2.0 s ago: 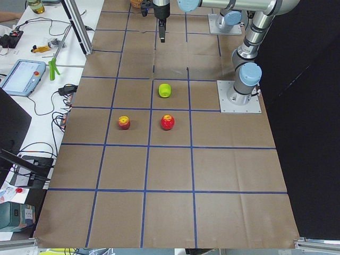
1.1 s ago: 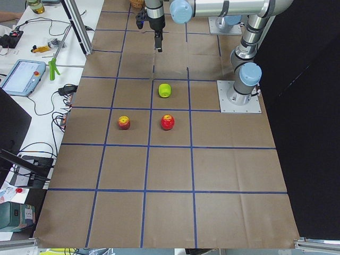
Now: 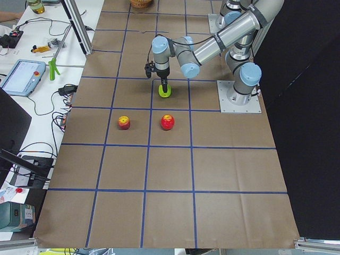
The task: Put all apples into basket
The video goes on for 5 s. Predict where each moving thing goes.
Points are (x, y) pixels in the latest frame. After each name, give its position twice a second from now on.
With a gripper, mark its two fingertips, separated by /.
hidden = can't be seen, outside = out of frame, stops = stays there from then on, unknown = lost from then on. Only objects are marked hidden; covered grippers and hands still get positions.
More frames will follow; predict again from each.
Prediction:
green apple: (165, 90) (165, 90) (165, 90) (165, 90) (165, 90) (160, 78) (154, 62) (149, 47) (151, 49) (152, 50) hidden
robot's left gripper: (166, 92)/(165, 81) (169, 94)/(167, 83) (168, 91)/(166, 80) (165, 95)/(164, 84) (165, 95)/(165, 87) (161, 84)/(161, 76) (152, 55)/(155, 48) (148, 52)/(151, 46) (152, 55)/(156, 48) (151, 48)/(155, 39) (152, 64)/(154, 53)
robot's right gripper: outside outside outside outside outside outside outside outside outside outside (156, 14)/(157, 8)

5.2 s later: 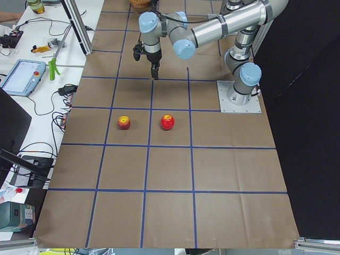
green apple: hidden (152, 50) (152, 50) (152, 50) (152, 50) (148, 31) (144, 12) hidden hidden hidden hidden
red apple: (167, 122) (167, 122) (167, 122) (167, 122) (167, 122) (167, 112) (167, 102) (162, 69) (158, 58) (155, 54) (152, 49)
robot's left gripper: (156, 78)/(158, 66) (163, 109)/(164, 96) (161, 124)/(163, 111) (162, 125)/(163, 113) (164, 126)/(166, 113) (166, 129)/(167, 117) (167, 119)/(168, 108) (158, 71)/(163, 63) (151, 49)/(159, 44) (146, 46)/(154, 41) (148, 51)/(156, 47)
robot's right gripper: (155, 20)/(156, 13) (149, 35)/(152, 28) (149, 49)/(153, 41) (152, 54)/(156, 46) (154, 54)/(157, 48) (150, 45)/(152, 40) (146, 17)/(147, 12) outside outside outside outside

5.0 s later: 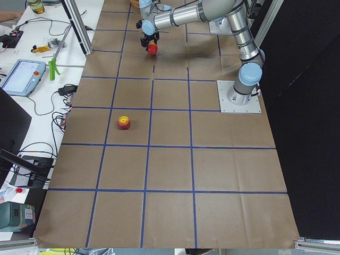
red apple: (152, 49) (153, 50) (154, 50) (154, 50) (154, 50) (154, 50) (153, 50) (153, 50) (152, 50) (146, 32) (142, 6)
red and yellow apple: (124, 123) (124, 123) (124, 123) (124, 123) (124, 123) (124, 123) (124, 123) (124, 124) (124, 124) (122, 118) (129, 77)
robot's left gripper: (148, 51)/(156, 47) (149, 50)/(158, 45) (145, 41)/(154, 35) (139, 74)/(145, 63) (129, 105)/(132, 92) (119, 120)/(123, 108) (118, 127)/(121, 115) (122, 128)/(124, 115) (124, 129)/(126, 117) (122, 124)/(123, 115) (127, 81)/(131, 74)
robot's right gripper: outside outside outside outside (146, 18)/(146, 11) (148, 38)/(147, 31) (153, 51)/(152, 43) (157, 54)/(156, 47) (156, 54)/(156, 47) (150, 39)/(150, 33) (145, 12)/(145, 6)

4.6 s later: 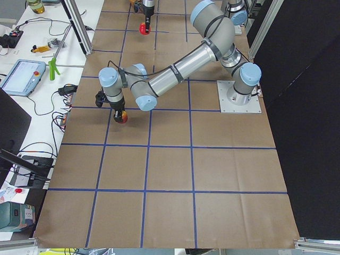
red apple: (144, 29) (141, 5) hidden hidden hidden hidden hidden hidden hidden hidden hidden
red and yellow apple: (122, 117) (131, 72) (144, 55) (151, 46) (151, 49) (151, 49) (151, 49) (151, 49) (151, 49) (151, 49) (149, 46)
robot's left gripper: (122, 120)/(123, 112) (130, 71)/(134, 64) (148, 45)/(153, 40) (149, 49)/(155, 45) (147, 50)/(154, 44) (141, 42)/(148, 34) (150, 45)/(154, 35) (171, 48)/(171, 37) (167, 46)/(167, 35) (163, 43)/(164, 31) (163, 42)/(164, 31)
robot's right gripper: (148, 34)/(149, 28) (145, 8)/(145, 2) outside outside outside outside outside (140, 13)/(141, 6) (141, 35)/(144, 27) (146, 47)/(149, 39) (150, 52)/(152, 45)

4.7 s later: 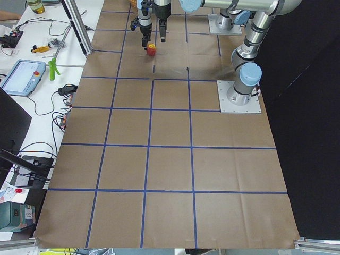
red and yellow apple: (151, 49) (148, 42) (145, 36) hidden hidden hidden hidden hidden hidden hidden hidden
robot's right gripper: (147, 50)/(150, 42) (151, 54)/(154, 46) (148, 46)/(150, 41) (143, 15)/(144, 10) outside outside outside outside outside outside outside

